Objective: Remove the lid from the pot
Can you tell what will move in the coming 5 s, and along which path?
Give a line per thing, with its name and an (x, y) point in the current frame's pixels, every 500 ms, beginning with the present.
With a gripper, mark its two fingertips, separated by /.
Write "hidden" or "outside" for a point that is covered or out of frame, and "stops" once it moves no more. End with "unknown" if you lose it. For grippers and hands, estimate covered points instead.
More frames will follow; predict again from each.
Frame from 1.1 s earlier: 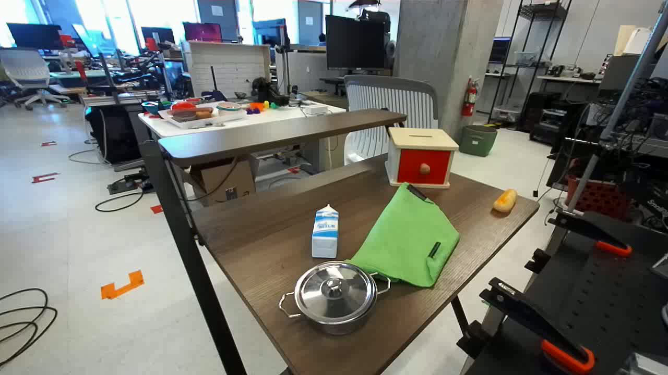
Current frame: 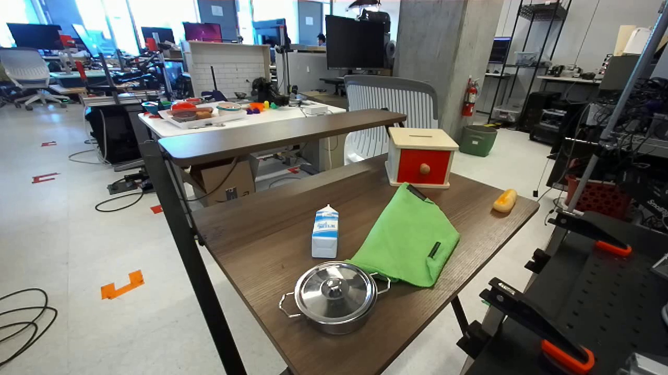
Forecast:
gripper: outside outside outside/(629, 48) (598, 68)/(518, 87) (483, 123)/(398, 133) (431, 174)/(348, 181) (411, 233)/(333, 242) (393, 271)/(316, 282) (380, 287)/(303, 297) (371, 281)/(297, 290) (370, 280)/(305, 288)

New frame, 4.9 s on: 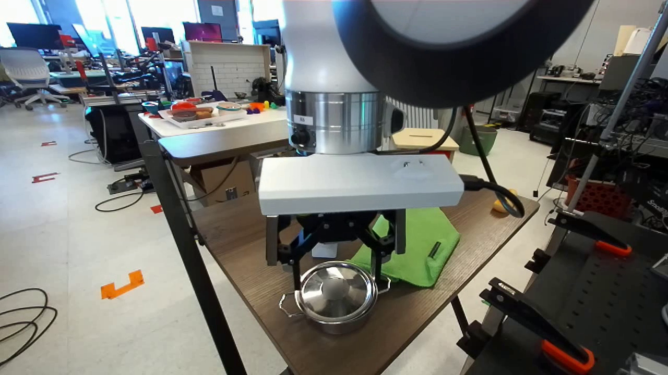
steel pot lid: (335, 292) (335, 292) (334, 292) (327, 281) (322, 245) (312, 212) (287, 210) (261, 223) (251, 235) (249, 241) (249, 241)
gripper: (372, 277)/(301, 285) (351, 286)/(315, 291) (340, 286)/(326, 288) (336, 276)/(321, 278) (328, 242)/(315, 244) (323, 206)/(311, 207) (295, 205)/(284, 206) (267, 220)/(255, 221) (258, 235)/(246, 237) (260, 235)/(243, 238) (269, 215)/(224, 222)

